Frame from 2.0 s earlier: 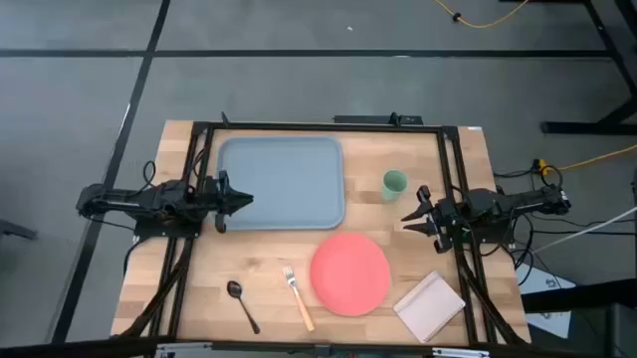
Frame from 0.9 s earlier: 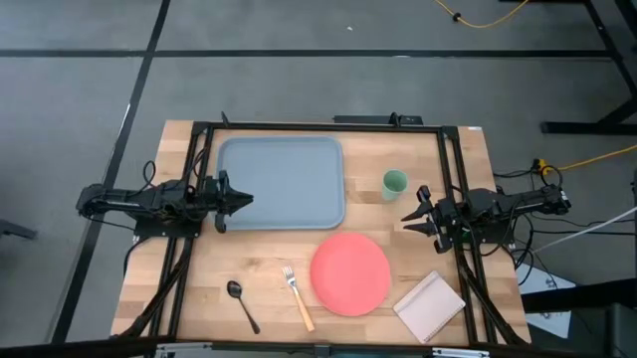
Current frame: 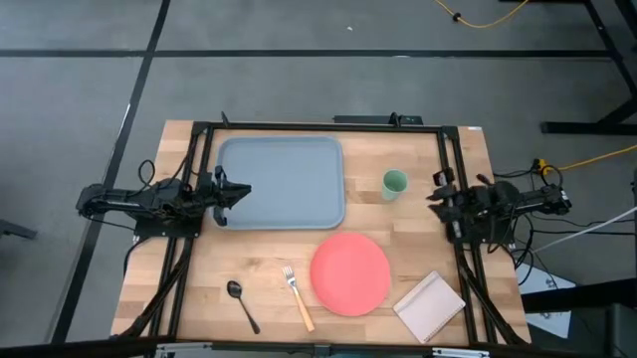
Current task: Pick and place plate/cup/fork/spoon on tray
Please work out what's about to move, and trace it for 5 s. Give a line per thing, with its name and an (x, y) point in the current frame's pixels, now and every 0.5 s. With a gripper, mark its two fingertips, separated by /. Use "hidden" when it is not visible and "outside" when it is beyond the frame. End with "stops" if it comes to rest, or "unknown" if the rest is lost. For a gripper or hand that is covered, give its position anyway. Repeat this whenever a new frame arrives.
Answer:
robot's right gripper: (429, 204)/(427, 197) (393, 187)/(395, 180) (392, 154)/(397, 150) (386, 191)/(388, 186) (396, 196)/(398, 191) (395, 194)/(396, 189) (396, 196)/(398, 191) (392, 197)/(393, 192) (391, 193)/(391, 193) (363, 171)/(363, 171) (338, 144)/(338, 144)

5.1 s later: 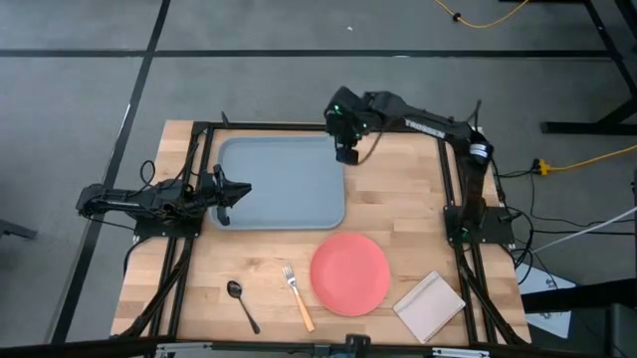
green cup: hidden (340, 140) hidden hidden hidden (325, 144) stops
robot's right gripper: (339, 142)/(339, 142) (340, 145)/(340, 145) (327, 159)/(327, 157) (327, 158)/(327, 155) (324, 151)/(324, 148) (354, 193)/(354, 190) (377, 238)/(376, 235) (374, 230)/(374, 228) (369, 236)/(370, 234) (368, 242)/(369, 240) (365, 243)/(366, 241)

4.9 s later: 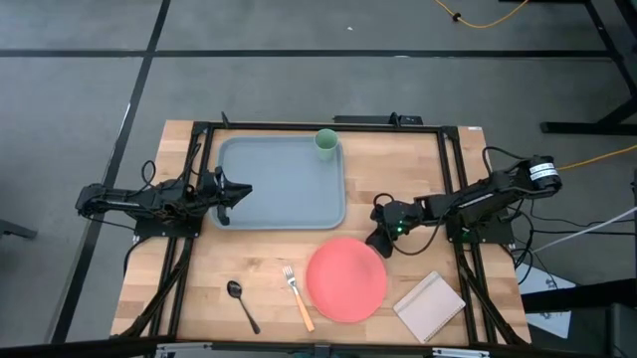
red plate: (345, 279) (345, 279) (345, 279) (345, 279) (345, 279) (344, 279) (337, 278) (312, 233) (290, 154) (269, 149) (267, 166)
robot's left gripper: (252, 186)/(252, 189) (252, 186)/(252, 189) (252, 187)/(252, 189) (252, 187)/(252, 189) (252, 187)/(252, 189) (252, 187)/(252, 189) (252, 187)/(252, 189) (251, 185)/(252, 187) (252, 210)/(251, 212) stops
robot's right gripper: (365, 243)/(366, 242) (365, 243)/(366, 241) (364, 244)/(364, 240) (364, 243)/(365, 239) (365, 246)/(367, 241) (365, 253)/(367, 249) (362, 254)/(362, 254) (342, 212)/(342, 212) (327, 133)/(327, 133) (288, 119)/(288, 119) (285, 140)/(285, 140)

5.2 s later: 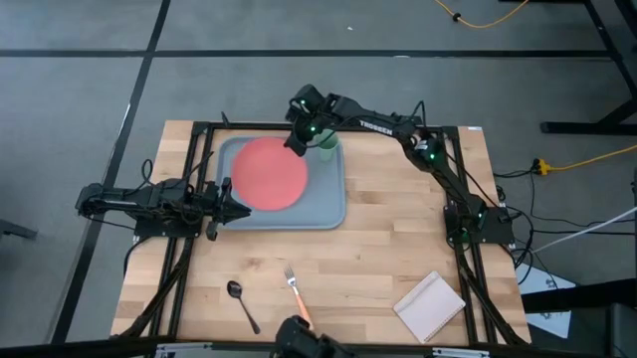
red plate: (269, 173) (269, 174) (269, 174) (271, 177) (276, 185) (281, 185) stops
robot's left gripper: (251, 211)/(250, 213) (251, 211)/(250, 213) (251, 211)/(250, 213) (251, 211)/(250, 213) (251, 211)/(250, 213) (251, 211)/(250, 213) (251, 211)/(250, 214) (251, 208)/(251, 210) (251, 209)/(251, 211) (251, 216)/(250, 218) (238, 237)/(236, 239)
robot's right gripper: (285, 145)/(285, 145) (285, 146)/(285, 146) (283, 147)/(283, 147) (284, 145)/(285, 144) (281, 142)/(282, 137) (322, 178)/(322, 174) (354, 237)/(354, 232) (336, 264)/(337, 259) (295, 270)/(298, 264) (274, 306)/(277, 300) (285, 289)/(289, 282)

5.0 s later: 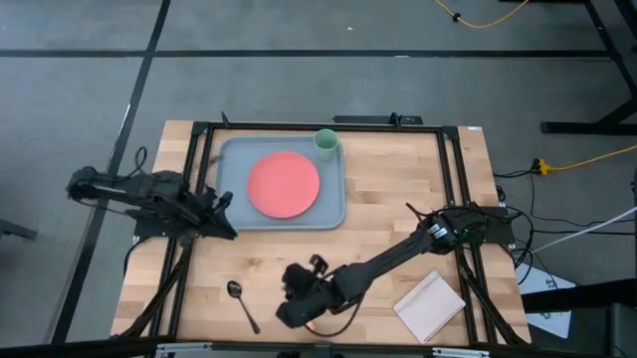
dark metal spoon: (243, 305) (243, 305) (249, 300) (254, 294) (262, 286) (273, 274) (273, 270) stops
robot's left gripper: (238, 237)/(236, 239) (229, 282)/(227, 285) (239, 306)/(238, 309) (239, 313)/(239, 315) (260, 283)/(260, 286) (258, 269)/(258, 271) (261, 257)/(261, 259) (250, 261)/(249, 263) (215, 242)/(214, 245) (214, 234)/(214, 237) (214, 233)/(214, 236)
robot's right gripper: (285, 289)/(289, 282) (305, 291)/(310, 286) (307, 291)/(311, 286) (308, 294)/(312, 288) (308, 295)/(312, 289) (308, 295)/(312, 289) (308, 295)/(312, 289) (300, 299)/(304, 293) (289, 293)/(293, 288) (287, 285)/(292, 280) (249, 338)/(252, 332)

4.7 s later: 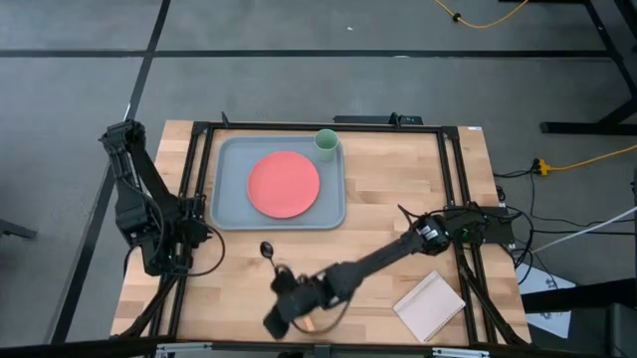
fork with wooden handle: (299, 298) (299, 298) (299, 298) (299, 298) (304, 292) (310, 284) (317, 276) (316, 248) (323, 204) (330, 195) (331, 192)
robot's right gripper: (270, 313)/(274, 308) (244, 334)/(247, 328) (290, 303)/(295, 299) (293, 299)/(298, 295) (304, 291)/(308, 287) (310, 277)/(313, 271) (311, 273)/(312, 272) (309, 241)/(310, 240) (326, 194)/(327, 193) (332, 192)/(333, 192) (329, 188)/(335, 188)

